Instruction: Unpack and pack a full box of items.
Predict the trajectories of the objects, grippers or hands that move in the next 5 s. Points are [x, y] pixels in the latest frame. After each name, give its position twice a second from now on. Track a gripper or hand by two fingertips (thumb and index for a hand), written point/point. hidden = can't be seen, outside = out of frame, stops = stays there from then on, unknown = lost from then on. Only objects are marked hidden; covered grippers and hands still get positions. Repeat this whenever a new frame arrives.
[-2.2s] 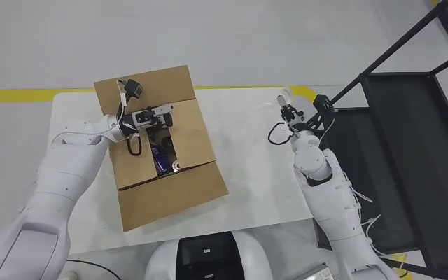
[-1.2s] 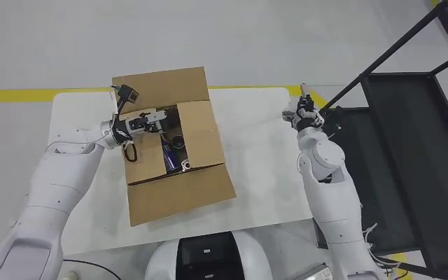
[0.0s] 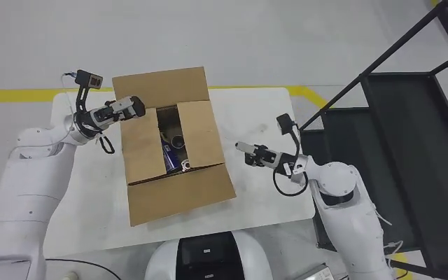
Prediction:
brown cardboard box: [174, 145] [174, 145] [174, 145] [171, 141] [170, 136] [173, 143] [174, 143] [174, 143] [172, 142] [169, 142] [167, 141]
robot's left gripper: [146, 104]/[130, 101] [136, 107]/[123, 105] [100, 90]/[93, 89] [106, 92]/[105, 85] [125, 92]/[116, 79] [137, 101]/[129, 92] [142, 121]/[135, 113] [136, 129]/[124, 116] [136, 135]/[128, 120] stops
robot's right gripper: [237, 144]/[246, 154] [227, 159]/[241, 165] [228, 183]/[243, 193] [216, 180]/[220, 197] [215, 155]/[205, 181] [213, 127]/[203, 155] [210, 115]/[211, 140] [207, 118]/[213, 140] [216, 109]/[221, 133] [232, 125]/[235, 150] [221, 126]/[218, 156]

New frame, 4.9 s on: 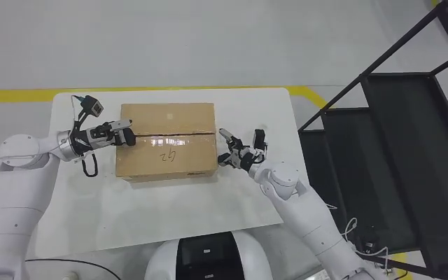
robot's right gripper: [221, 128]/[219, 158] [224, 115]/[218, 144] [228, 110]/[220, 136] [227, 105]/[220, 131] [210, 107]/[209, 131] [195, 110]/[200, 131] [181, 112]/[193, 130] [197, 110]/[210, 129] [200, 98]/[210, 121] [195, 109]/[201, 118] [192, 117]/[192, 117]

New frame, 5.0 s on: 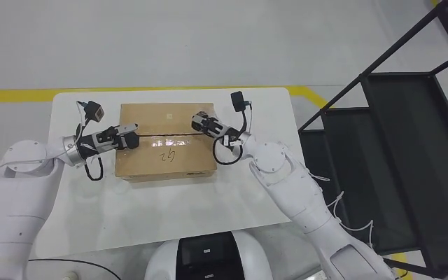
clear packing tape strip: [167, 138] [164, 137] [163, 138] [164, 137] [164, 141] [166, 143] [170, 142] [171, 140] [173, 139] stops
robot's left gripper: [137, 140]/[135, 125] [135, 135]/[131, 120] [107, 119]/[92, 107] [116, 132]/[115, 117] [120, 131]/[118, 116] [121, 131]/[118, 117] [122, 132]/[119, 118] stops
robot's right gripper: [192, 117]/[192, 117] [187, 128]/[187, 128] [181, 131]/[181, 131] [182, 124]/[182, 124] [175, 135]/[175, 135] [174, 141]/[175, 141] [161, 143]/[184, 142] [171, 130]/[196, 131] [184, 119]/[208, 126] [188, 113]/[210, 123] [196, 117]/[196, 117]

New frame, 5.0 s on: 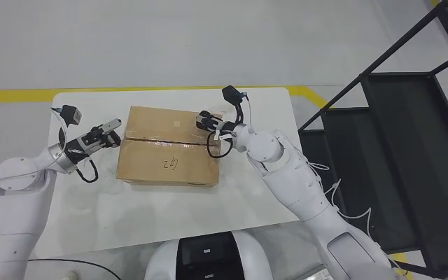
brown cardboard box: [171, 146] [171, 146] [171, 146] [170, 146] [170, 146] [171, 146] [172, 146] [172, 146] [174, 146] [206, 155] [210, 155]
clear packing tape strip: [176, 137] [172, 133] [171, 134] [171, 135] [171, 136] [173, 136] [175, 136] [175, 136] [177, 136] [209, 143] [212, 143]
robot's left gripper: [122, 134]/[118, 121] [120, 135]/[116, 121] [123, 134]/[119, 120] [122, 134]/[118, 121] [121, 133]/[117, 119] [124, 132]/[119, 119] [125, 131]/[120, 117] [123, 132]/[119, 118] [130, 133]/[131, 120] [164, 140]/[161, 127] [149, 128]/[140, 116]
robot's right gripper: [196, 117]/[196, 117] [185, 117]/[185, 117] [177, 135]/[178, 135] [165, 140]/[165, 140] [158, 142]/[171, 140] [168, 141]/[191, 137] [176, 140]/[201, 140] [158, 146]/[182, 143] [191, 129]/[205, 136] [228, 130]/[238, 141] [215, 123]/[224, 145]

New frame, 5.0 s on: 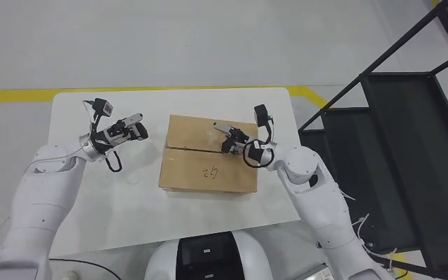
brown cardboard box: [210, 155] [210, 155] [210, 155] [209, 155] [199, 155] [191, 153] [187, 155] [184, 155] [182, 157] stops
clear packing tape strip: [212, 143] [212, 143] [212, 141] [211, 141] [203, 139] [195, 136] [188, 143] [183, 148] [182, 152] [180, 155] [180, 158]
robot's left gripper: [149, 128]/[140, 116] [139, 129]/[130, 117] [137, 131]/[128, 118] [137, 132]/[129, 120] [139, 133]/[131, 120] [140, 133]/[132, 120] [140, 133]/[132, 119] [138, 133]/[130, 120] [137, 133]/[129, 120] [135, 132]/[126, 119] [132, 132]/[122, 119]
robot's right gripper: [215, 123]/[224, 145] [206, 114]/[214, 140] [203, 122]/[208, 133] [208, 127]/[208, 128] [197, 123]/[197, 123] [198, 118]/[198, 118] [179, 135]/[179, 136] [171, 142]/[171, 142] [168, 146]/[168, 146] [162, 149]/[168, 149] [153, 149]/[174, 147]

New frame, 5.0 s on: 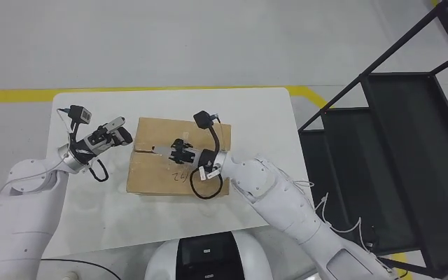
brown cardboard box: [181, 157] [181, 157] [181, 157] [191, 159] [201, 161] [206, 162] stops
clear packing tape strip: [180, 158] [180, 160] [180, 160] [188, 162] [196, 164] [201, 165] stops
robot's left gripper: [132, 132]/[122, 119] [132, 132]/[122, 120] [131, 132]/[121, 120] [134, 139]/[129, 126] [153, 142]/[148, 129] [136, 133]/[128, 119] [114, 131]/[102, 119] [117, 130]/[105, 118] [116, 130]/[104, 117] [122, 121]/[109, 109] [124, 118]/[113, 106]
robot's right gripper: [153, 149]/[174, 147] [176, 149]/[197, 148] [173, 152]/[194, 157] [159, 147]/[179, 153] [159, 147]/[179, 153] [159, 147]/[179, 153] [167, 145]/[184, 151] [160, 157]/[176, 166] [139, 142]/[154, 151] [214, 107]/[217, 117] [244, 102]/[241, 115]

